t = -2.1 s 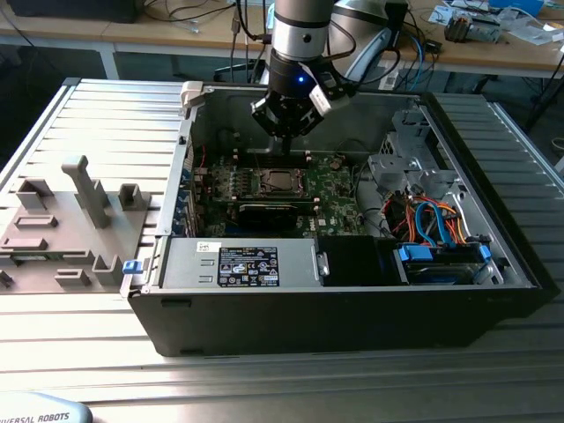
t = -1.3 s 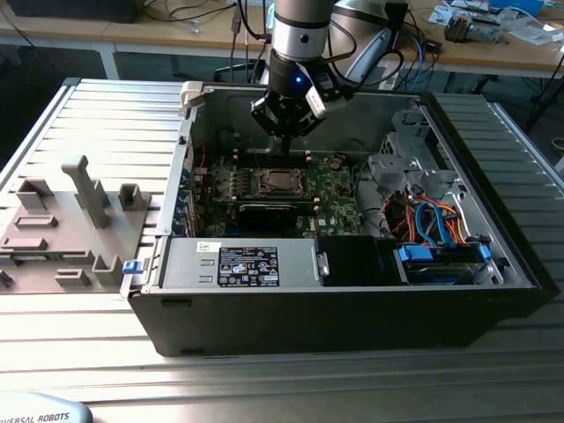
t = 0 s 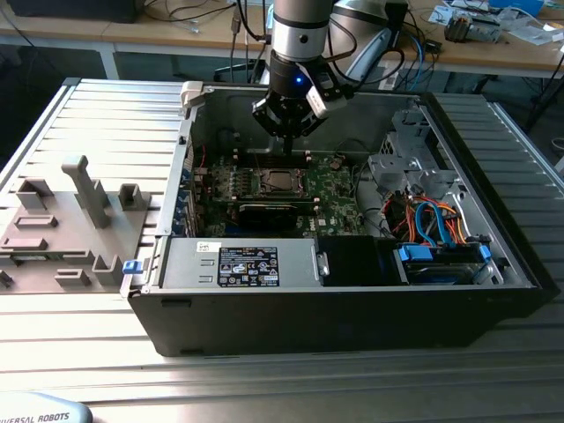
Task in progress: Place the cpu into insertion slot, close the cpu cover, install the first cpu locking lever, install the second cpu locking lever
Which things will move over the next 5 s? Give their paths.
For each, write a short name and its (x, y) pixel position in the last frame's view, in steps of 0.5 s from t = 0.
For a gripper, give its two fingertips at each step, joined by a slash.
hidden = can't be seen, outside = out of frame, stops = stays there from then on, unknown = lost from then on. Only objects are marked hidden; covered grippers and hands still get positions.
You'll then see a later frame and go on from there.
gripper: (287, 153)/(287, 153) (287, 154)/(287, 154) (286, 155)/(286, 155) (284, 151)/(283, 151) (277, 151)/(277, 151) (273, 151)/(273, 151) (272, 151)/(272, 151) (271, 151)/(270, 151) stops

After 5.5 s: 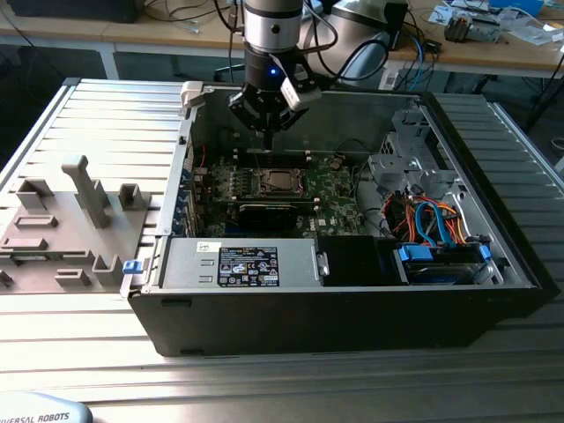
metal cpu locking lever: (256, 160) (256, 160) (256, 160) (256, 160) (256, 160) (257, 160) (257, 160) (260, 159) (263, 159) (267, 160) (271, 161)
gripper: (267, 148)/(267, 148) (267, 148)/(267, 148) (264, 147)/(264, 147) (253, 147)/(253, 147) (242, 149)/(241, 149) (242, 144)/(242, 144) (251, 145)/(250, 145) (258, 145)/(258, 145) stops

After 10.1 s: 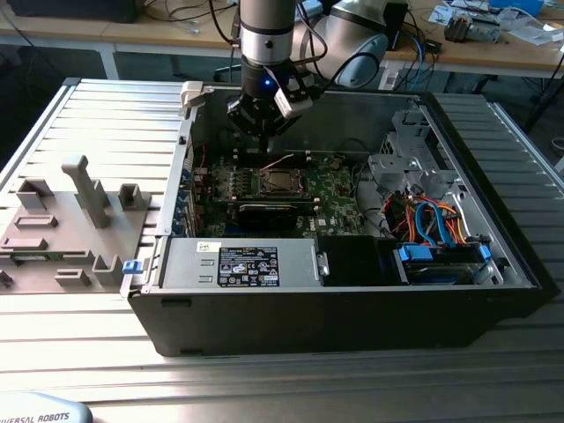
gripper: (263, 151)/(263, 151) (263, 151)/(263, 151) (265, 155)/(264, 155) (267, 159)/(267, 159) (272, 162)/(272, 162) (276, 165)/(276, 165) (280, 167)/(280, 167) stops

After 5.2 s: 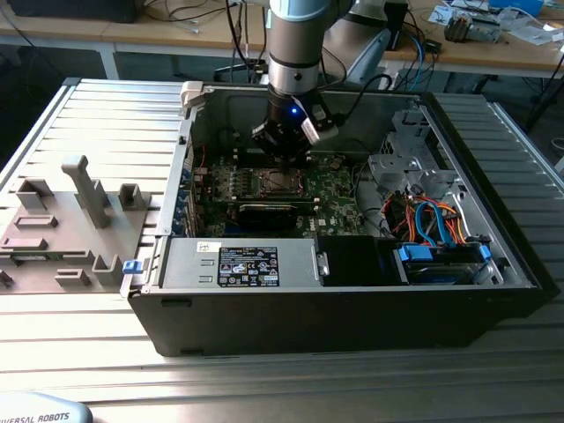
gripper: (284, 171)/(284, 171) (285, 177)/(284, 177) (285, 182)/(285, 182) (286, 176)/(286, 176) (287, 166)/(287, 166) (287, 166)/(287, 166) (287, 166)/(287, 166) (287, 166)/(287, 166) (288, 170)/(288, 170) (288, 179)/(288, 179) (282, 184)/(282, 184)

